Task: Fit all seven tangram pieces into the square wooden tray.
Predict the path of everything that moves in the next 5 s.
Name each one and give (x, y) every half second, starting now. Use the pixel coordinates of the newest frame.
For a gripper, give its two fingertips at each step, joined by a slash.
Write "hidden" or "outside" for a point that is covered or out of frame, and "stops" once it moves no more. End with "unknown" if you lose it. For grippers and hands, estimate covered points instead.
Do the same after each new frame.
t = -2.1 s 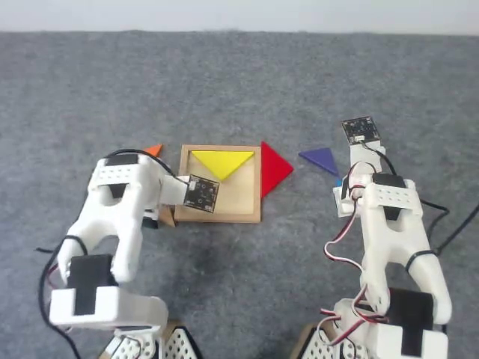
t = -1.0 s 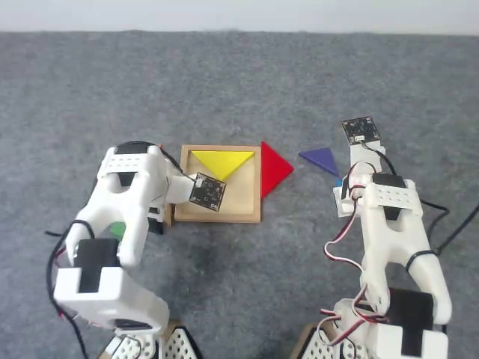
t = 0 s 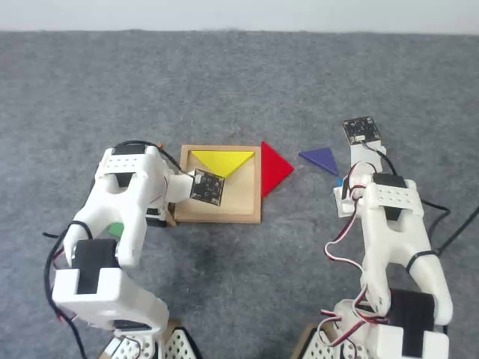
small brown triangle: (166, 214) (166, 216) (166, 220) (161, 216) (188, 203) (208, 197) hidden (210, 200) (210, 200) (210, 200) (199, 205)
left gripper: (165, 201)/(164, 227) (165, 204)/(165, 227) (165, 208)/(166, 232) (159, 205)/(159, 227) (187, 193)/(186, 216) (208, 188)/(207, 210) (207, 186)/(207, 208) (184, 177)/(192, 194) (128, 203)/(144, 208) (106, 217)/(125, 218) (106, 217)/(125, 218)
right gripper: (346, 199)/(362, 196) (346, 199)/(362, 196) (346, 199)/(362, 196) (346, 199)/(362, 196) (346, 199)/(362, 196) (346, 199)/(362, 196) (346, 199)/(362, 196) (333, 198)/(349, 194) (272, 193)/(283, 187) (221, 197)/(229, 190) (206, 206)/(213, 198)

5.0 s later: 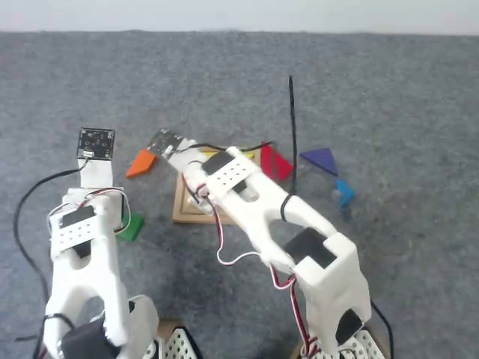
small brown triangle: (199, 205) (191, 212) stops
left gripper: (106, 217)/(125, 218) (106, 218)/(125, 218) (111, 219)/(137, 219) (109, 218)/(136, 223) (103, 217)/(129, 227) (102, 211)/(128, 222) (103, 203)/(129, 213) stops
right gripper: (206, 206)/(213, 198) (196, 213)/(203, 206) (244, 184)/(254, 176) (276, 190)/(288, 182) (300, 197)/(316, 190) (290, 188)/(311, 179) (263, 179)/(288, 168) (259, 174)/(287, 165) (260, 173)/(288, 165) (262, 173)/(291, 165) (264, 174)/(293, 165)

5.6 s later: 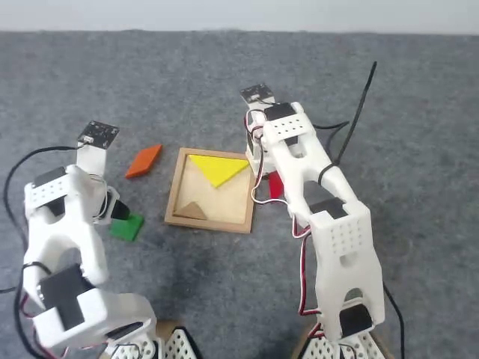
large red triangle: (280, 174) (281, 175) (281, 176) (281, 177) (281, 180) (282, 178) (270, 170) (201, 185) (189, 182) stops
left gripper: (103, 204)/(129, 214) (103, 204)/(129, 214) (103, 204)/(129, 214) (103, 204)/(129, 214) (103, 204)/(129, 214) (103, 204)/(129, 214) (103, 206)/(129, 215) (104, 215)/(129, 222) stops
right gripper: (266, 175)/(296, 165) (267, 176)/(298, 167) (268, 178)/(300, 169) (269, 178)/(301, 171) (269, 181)/(300, 175) (270, 179)/(300, 173) (258, 169)/(289, 164) (189, 183)/(219, 182) (177, 182)/(208, 182) stops

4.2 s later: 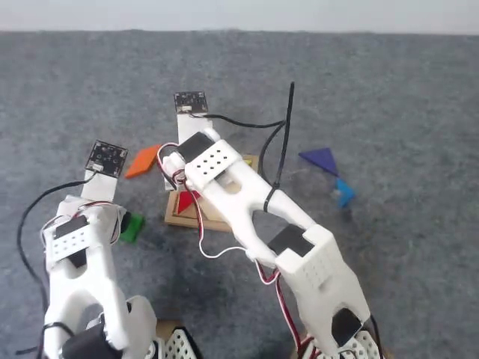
left gripper: (104, 215)/(129, 222) (104, 215)/(129, 222) (104, 215)/(129, 222) (105, 215)/(130, 221) (105, 215)/(132, 221) (114, 200)/(140, 204) (122, 190)/(149, 194) (124, 198)/(149, 207) (122, 212)/(145, 227) (121, 218)/(143, 237) (120, 217)/(140, 235)
right gripper: (179, 185)/(210, 185) (177, 180)/(210, 181) (178, 182)/(213, 184) (234, 158)/(266, 158) (289, 134)/(319, 132) (338, 151)/(365, 150) (354, 184)/(374, 182) (359, 199)/(376, 198) (365, 202)/(382, 201) (369, 205)/(385, 204) (370, 206)/(386, 204)

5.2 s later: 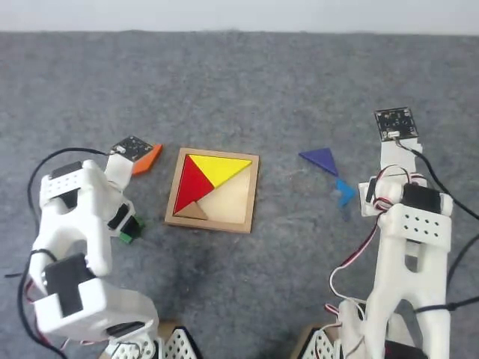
green square piece: (128, 227) (127, 226) (126, 226) (125, 226) (123, 226) (121, 226) (121, 224) (120, 220) (118, 216) (116, 212) (116, 209)
left gripper: (119, 217)/(138, 233) (115, 209)/(129, 223) (115, 211)/(134, 226) (116, 214)/(138, 230) (113, 212)/(132, 228) (111, 212)/(126, 227) (109, 218)/(125, 236) (106, 219)/(123, 240) (104, 217)/(120, 236) (101, 215)/(117, 233) (103, 208)/(119, 227)

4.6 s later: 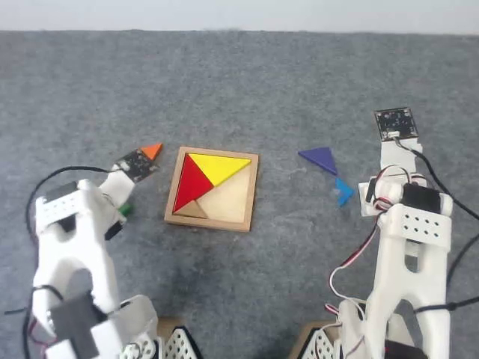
green square piece: (116, 212) (116, 208) (116, 204) (116, 202) (116, 203) (120, 215) (124, 214) (131, 209) hidden (213, 206) (215, 207)
left gripper: (101, 215)/(117, 233) (103, 206)/(119, 225) (106, 197)/(122, 218) (107, 194)/(121, 215) (109, 194)/(119, 218) (110, 207)/(118, 231) (114, 204)/(122, 227) (155, 198)/(166, 221) (206, 196)/(217, 218) (207, 195)/(219, 218) (208, 195)/(221, 219)
right gripper: (370, 206)/(386, 204) (370, 206)/(386, 204) (370, 206)/(386, 204) (370, 206)/(386, 204) (370, 206)/(386, 204) (370, 206)/(386, 204) (370, 206)/(386, 204) (366, 209)/(383, 208) (362, 213)/(378, 213) stops

